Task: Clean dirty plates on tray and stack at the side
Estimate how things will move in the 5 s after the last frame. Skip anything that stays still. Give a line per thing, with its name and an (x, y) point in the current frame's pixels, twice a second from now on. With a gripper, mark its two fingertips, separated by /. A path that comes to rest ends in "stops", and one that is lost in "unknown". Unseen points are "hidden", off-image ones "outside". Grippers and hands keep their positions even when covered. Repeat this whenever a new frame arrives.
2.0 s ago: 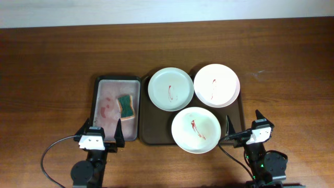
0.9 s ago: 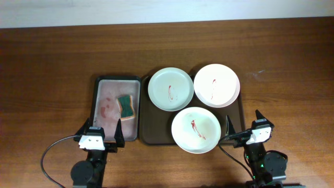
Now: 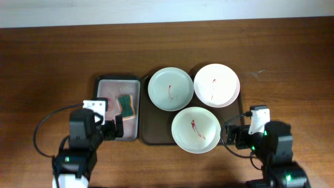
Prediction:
green and orange sponge: (126, 107) (126, 107) (126, 107) (126, 107) (127, 113) (127, 117) (130, 103) (133, 84) (131, 87) (135, 95) (168, 111)
robot's left gripper: (93, 115)/(120, 115) (104, 101)/(125, 101) (119, 106)/(127, 104) (122, 105)/(127, 104) (125, 113)/(125, 113) (127, 110)/(127, 110) (129, 97)/(129, 97) (130, 82)/(130, 82) (130, 82)/(130, 82) (121, 96)/(121, 96) (160, 105)/(160, 105)
robot's right gripper: (225, 122)/(251, 119) (215, 115)/(238, 113) (214, 113)/(237, 111) (214, 113)/(237, 111) (216, 121)/(229, 121) (217, 128)/(217, 128) stops

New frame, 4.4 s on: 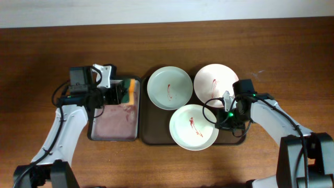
green and orange sponge: (128, 91) (161, 108) (194, 125) (201, 127) (182, 116) (133, 109) (124, 115) (123, 114) (125, 104) (125, 105) (123, 109)
cream white plate: (194, 127) (194, 127) (194, 127) (194, 126) (194, 126) (198, 121) (203, 99) (215, 95) (263, 101) (270, 105) (270, 105)
robot's left gripper: (127, 88)/(127, 88) (144, 103)/(144, 103) (204, 124)/(204, 124) (202, 127)/(202, 127) (181, 118)/(181, 118) (133, 106)/(133, 106) (116, 108)/(129, 109) (124, 109)/(124, 109) (116, 105)/(128, 105) (121, 117)/(122, 117) (113, 110)/(130, 110)
robot's right gripper: (216, 127)/(216, 127) (216, 126)/(216, 127) (216, 126)/(216, 126) (216, 126)/(216, 126) (215, 127)/(215, 127) (221, 119)/(221, 119) (227, 96)/(228, 96) (233, 93)/(233, 93) (292, 108)/(292, 108) (265, 95)/(270, 98) (187, 98)/(196, 96)

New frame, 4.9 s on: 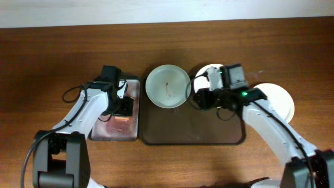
green and orange sponge: (123, 109) (123, 109) (123, 110) (123, 110) (123, 110) (123, 110) (124, 111) (122, 87) (116, 71) (120, 87) (124, 104)
pale blue-green plate: (168, 86) (169, 96) (171, 106) (172, 116) (174, 114) stops
robot's left gripper: (113, 110)/(130, 110) (113, 109)/(130, 110) (116, 109)/(130, 109) (116, 109)/(130, 109) (116, 109)/(130, 109) (121, 104)/(129, 104) (124, 106)/(124, 106) (121, 87)/(121, 87) (112, 72)/(112, 72) (112, 72)/(112, 72) (124, 100)/(124, 100)
robot's right gripper: (195, 98)/(203, 96) (186, 96)/(186, 96) (189, 114)/(203, 115) (194, 111)/(194, 111) (197, 117)/(197, 117) stops

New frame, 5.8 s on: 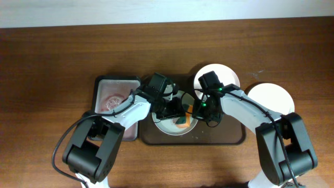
green and orange sponge: (183, 116) (150, 109) (121, 102) (128, 103) (159, 106) (173, 117) (163, 119) (143, 116) (124, 113) stops
pale blue-green plate: (175, 112) (181, 107) (186, 103) (185, 103) (175, 111) (175, 111) (179, 105) (185, 97) (192, 89) (227, 92) (264, 96)
robot's left gripper: (184, 112)/(184, 112) (160, 102)/(160, 102) (118, 99)/(118, 99) (123, 96)/(123, 96) (159, 103)/(159, 103) (176, 115)/(176, 115) (159, 108)/(159, 108) (120, 101)/(120, 101) (116, 107)/(130, 108) (118, 105)/(131, 106) (116, 105)/(128, 106)
robot's right gripper: (197, 117)/(197, 117) (197, 118)/(197, 118) (213, 100)/(213, 100) (208, 101)/(208, 101) (197, 116)/(197, 116) (197, 116)/(197, 116) (195, 117)/(195, 117) (212, 98)/(212, 98) (212, 86)/(212, 86) (211, 81)/(211, 81) (284, 100)/(284, 101)

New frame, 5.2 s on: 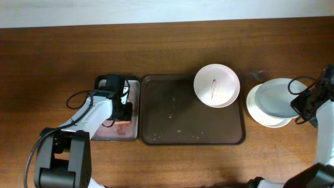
green and orange sponge: (123, 113) (124, 114) (124, 115) (124, 115) (124, 115) (124, 115) (124, 115) (124, 114) (124, 95) (121, 76) (122, 78)
pale blue-green plate: (282, 98) (270, 104) stops
pale pink plate: (217, 86) (217, 86) (209, 93) (201, 99) (193, 104) (192, 104) (193, 103) (193, 103) (193, 103) (193, 103) (189, 106)
robot's left gripper: (117, 113)/(128, 114) (117, 114)/(130, 115) (116, 115)/(130, 115) (116, 115)/(131, 115) (116, 115)/(131, 116) (116, 115)/(130, 115) (119, 107)/(127, 107) (123, 110)/(125, 109) (122, 92)/(122, 92) (120, 77)/(120, 77) (117, 73)/(117, 73)
robot's right gripper: (303, 112)/(303, 112) (275, 98)/(280, 102) (234, 98)/(238, 100) (216, 111)/(216, 111) (211, 97)/(217, 98) (214, 108)/(214, 108) stops

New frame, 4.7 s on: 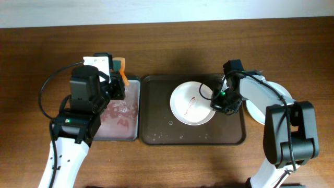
green and orange sponge: (120, 72) (124, 83) (143, 100) (188, 103) (181, 111) (161, 108) (128, 105) (124, 107) (141, 102) (179, 104) (178, 108)
pale pink plate: (193, 103) (187, 107) (181, 111) (181, 111) (180, 113) (181, 111) (190, 100) (203, 92) (192, 101) (189, 106) (189, 106)
robot's left gripper: (118, 74)/(118, 74) (120, 83)/(120, 83) (140, 100)/(140, 100) (187, 102)/(187, 102) (177, 114)/(177, 114) (167, 102)/(167, 102) (122, 102)/(122, 102) (120, 105)/(120, 105) (141, 96)/(141, 96) (181, 105)/(181, 105) (179, 107)/(179, 107)
robot's right gripper: (214, 110)/(214, 110) (209, 112)/(209, 112) (203, 114)/(203, 114) (203, 114)/(203, 114) (202, 115)/(202, 115) (202, 115)/(202, 115) (218, 93)/(218, 93) (224, 87)/(224, 87) (214, 103)/(214, 103) (211, 109)/(211, 109) (211, 110)/(211, 110)

